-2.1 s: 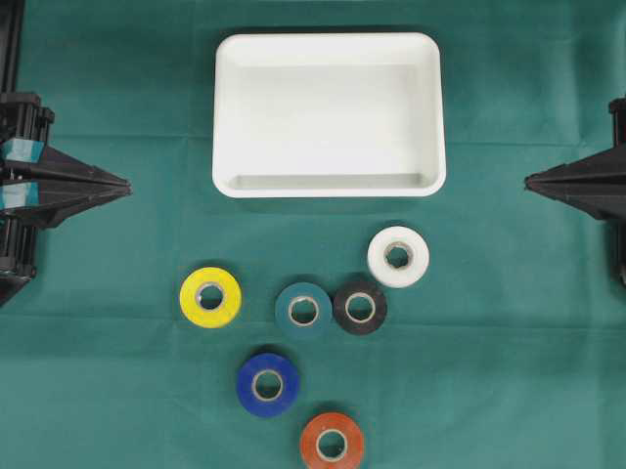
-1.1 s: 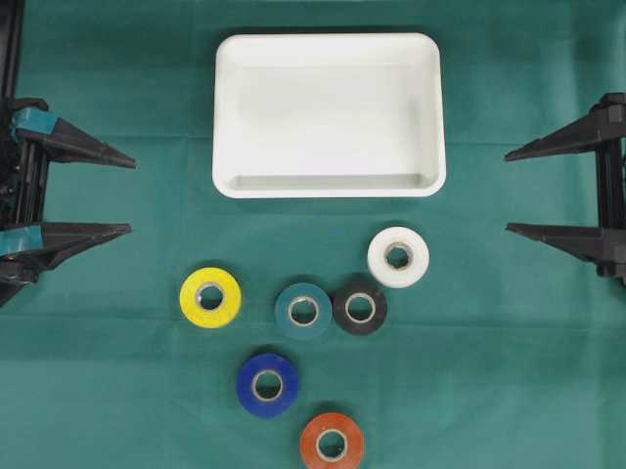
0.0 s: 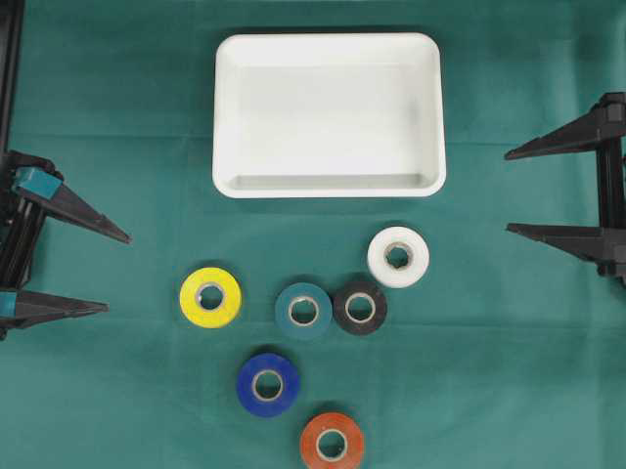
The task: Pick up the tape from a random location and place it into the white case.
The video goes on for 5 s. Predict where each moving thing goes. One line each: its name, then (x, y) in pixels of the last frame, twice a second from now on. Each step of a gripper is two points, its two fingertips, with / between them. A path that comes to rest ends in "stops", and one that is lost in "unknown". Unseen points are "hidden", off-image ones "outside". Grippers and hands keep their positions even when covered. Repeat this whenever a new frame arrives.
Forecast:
robot's left gripper: (133, 232)/(102, 320) (152, 243)/(121, 330) (249, 284)/(219, 374) (359, 339)/(329, 434) (373, 347)/(343, 441) (381, 363)/(354, 450) (366, 375)/(344, 459) (366, 377)/(343, 462) (367, 377)/(344, 462) (367, 385)/(344, 467) (361, 384)/(341, 458)

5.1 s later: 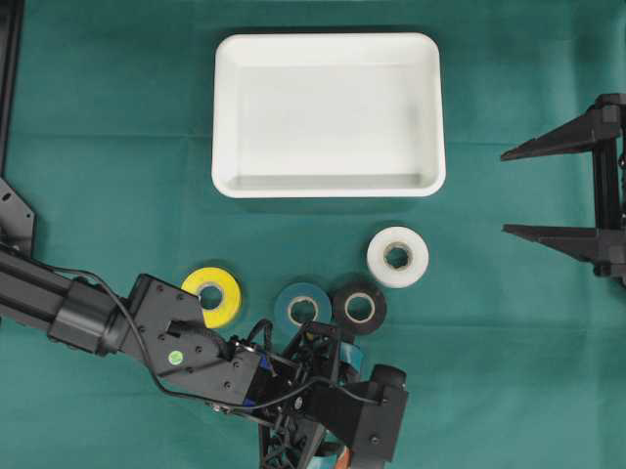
orange tape roll: (332, 444) (332, 444) (332, 444) (333, 438) (333, 447) hidden hidden hidden hidden (341, 428) (354, 281)
robot's left gripper: (361, 384)/(340, 457) (356, 384)/(337, 451) (356, 385)/(337, 450) (349, 411)/(344, 427) (345, 414)/(340, 430) (345, 425)/(340, 443) (343, 426)/(336, 446) (344, 431)/(337, 453) (344, 431)/(337, 453) (355, 390)/(350, 411) (367, 236)/(366, 255)

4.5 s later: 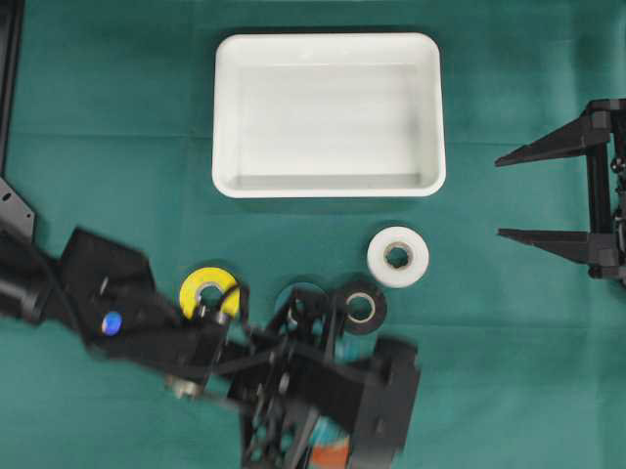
orange tape roll: (340, 433) (353, 286) (350, 173) (339, 116) (335, 102) (334, 103) (330, 104) (326, 110) (322, 118) (324, 121) (326, 126)
robot's left gripper: (354, 395)/(349, 416) (366, 240)/(366, 260) (357, 139)/(360, 157) (336, 68)/(341, 85) (336, 66)/(341, 83) (336, 67)/(341, 84) (334, 68)/(340, 84) (319, 83)/(325, 97) (318, 94)/(323, 107) (320, 90)/(328, 111) (308, 73)/(329, 125)

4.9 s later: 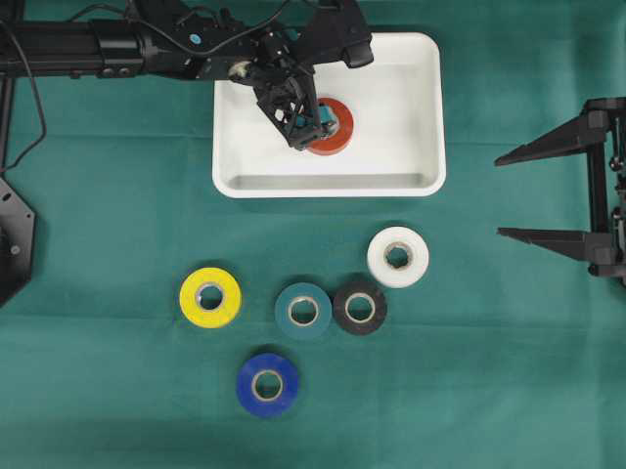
robot's left gripper: (310, 76)/(331, 127) (303, 41)/(326, 100) (325, 104)/(338, 170) (307, 147)/(311, 216) (230, 132)/(233, 207) (149, 134)/(150, 211) (134, 143)/(135, 219) stops
robot's right gripper: (505, 239)/(499, 156) (507, 237)/(500, 153) (508, 236)/(502, 152) (510, 237)/(504, 153) (518, 234)/(512, 149) (518, 234)/(512, 149) (518, 234)/(512, 149) (516, 234)/(509, 150) (492, 238)/(486, 155) (441, 252)/(434, 170) (427, 255)/(420, 173)

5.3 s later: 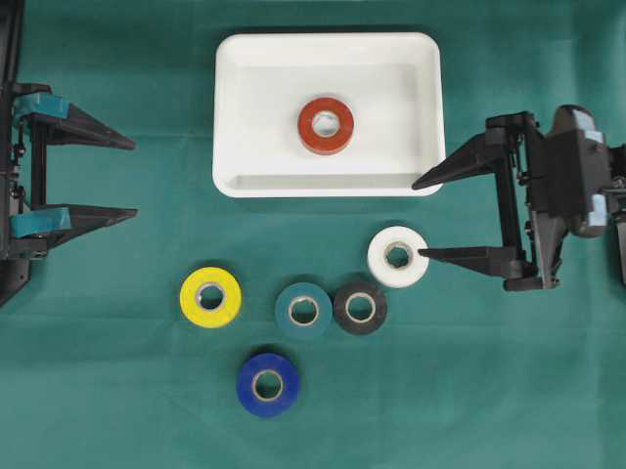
robot's right gripper: (424, 258)/(418, 179) (420, 269)/(418, 198) (416, 274)/(415, 205) (434, 283)/(427, 213) (443, 284)/(428, 215) (439, 283)/(424, 214) (440, 285)/(424, 216) (439, 286)/(424, 217) (431, 295)/(415, 228) (415, 308)/(401, 246) (408, 313)/(395, 253)

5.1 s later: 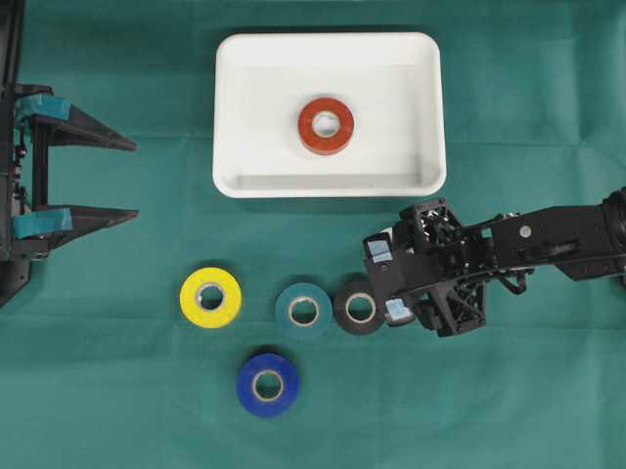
white tape roll: (398, 257) (397, 255) (395, 251) (393, 248) (394, 238) (399, 228) (403, 225) (403, 225) (402, 208) (402, 180) (401, 162)
robot's right gripper: (406, 313)/(393, 253) (400, 293)/(395, 269) (400, 293)/(394, 269) (402, 287)/(397, 262) (402, 277)/(397, 250) (414, 265)/(408, 235) (415, 265)/(409, 234) (415, 265)/(410, 235) (415, 265)/(410, 235) (413, 249)/(408, 219) (400, 171)/(401, 141)

